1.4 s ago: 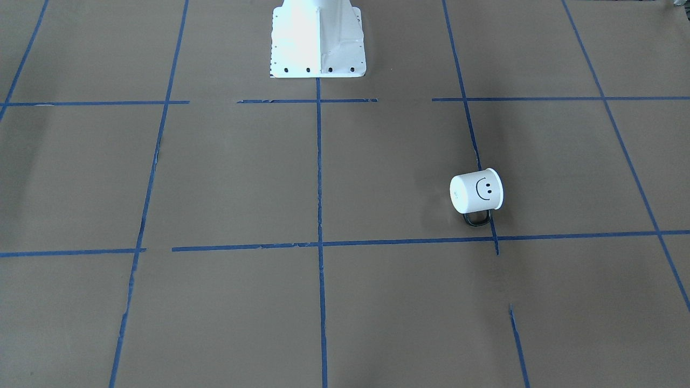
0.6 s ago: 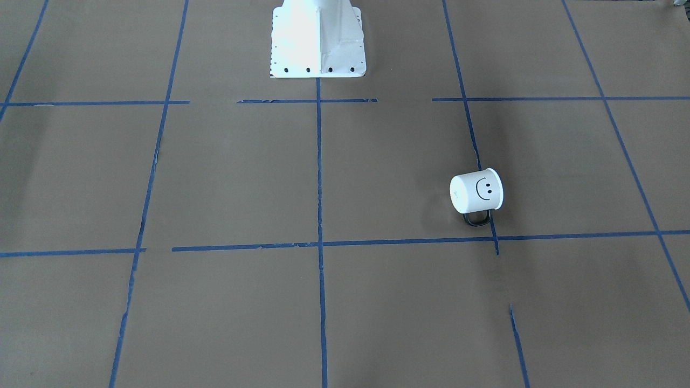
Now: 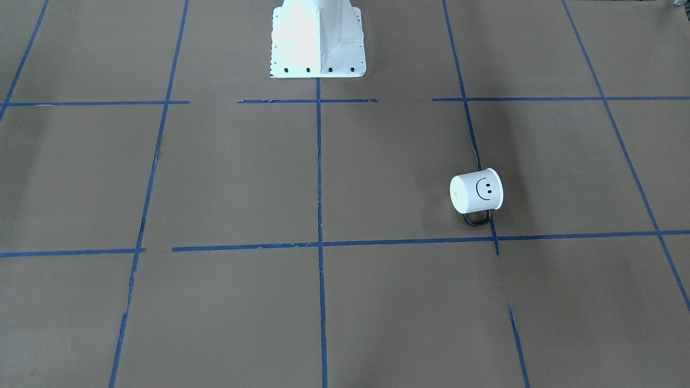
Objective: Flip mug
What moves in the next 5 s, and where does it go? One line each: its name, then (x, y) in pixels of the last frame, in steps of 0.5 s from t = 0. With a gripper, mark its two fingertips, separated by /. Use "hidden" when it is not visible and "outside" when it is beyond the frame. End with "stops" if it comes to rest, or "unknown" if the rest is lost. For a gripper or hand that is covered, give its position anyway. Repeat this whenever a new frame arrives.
white smiley mug: (477, 194) (477, 194) (477, 194) (477, 194) (477, 194) (477, 194) (477, 194) (477, 194) (473, 188) (469, 180) (430, 184)
robot's left gripper: outside (680, 163)/(654, 161) (613, 176)/(597, 175) (563, 182)/(560, 177) (541, 182)/(544, 169) (500, 187)/(498, 174) (490, 185)/(486, 172) (483, 187)/(479, 174) (476, 190)/(473, 184) (469, 173)/(469, 172) (433, 181)/(433, 181)

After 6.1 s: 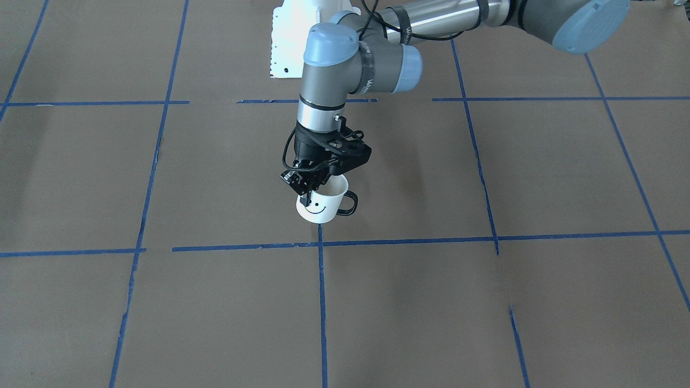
white smiley mug: (323, 200) (321, 189) (319, 177) (317, 166) stops
robot's left gripper: (307, 204)/(305, 205) (304, 191)/(302, 192) (301, 182)/(299, 183) (301, 178)/(298, 179) (312, 166)/(284, 183) (324, 139)/(289, 157) (354, 128)/(315, 147) (446, 133)/(402, 148) (602, 147)/(549, 155) outside outside

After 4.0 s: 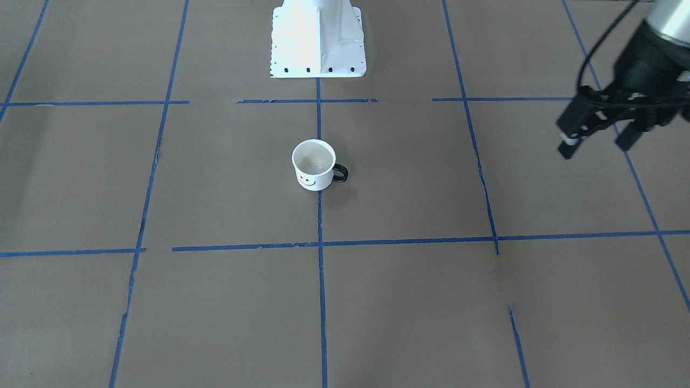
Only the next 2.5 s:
robot's left gripper: (618, 148)/(564, 154) outside outside outside outside outside

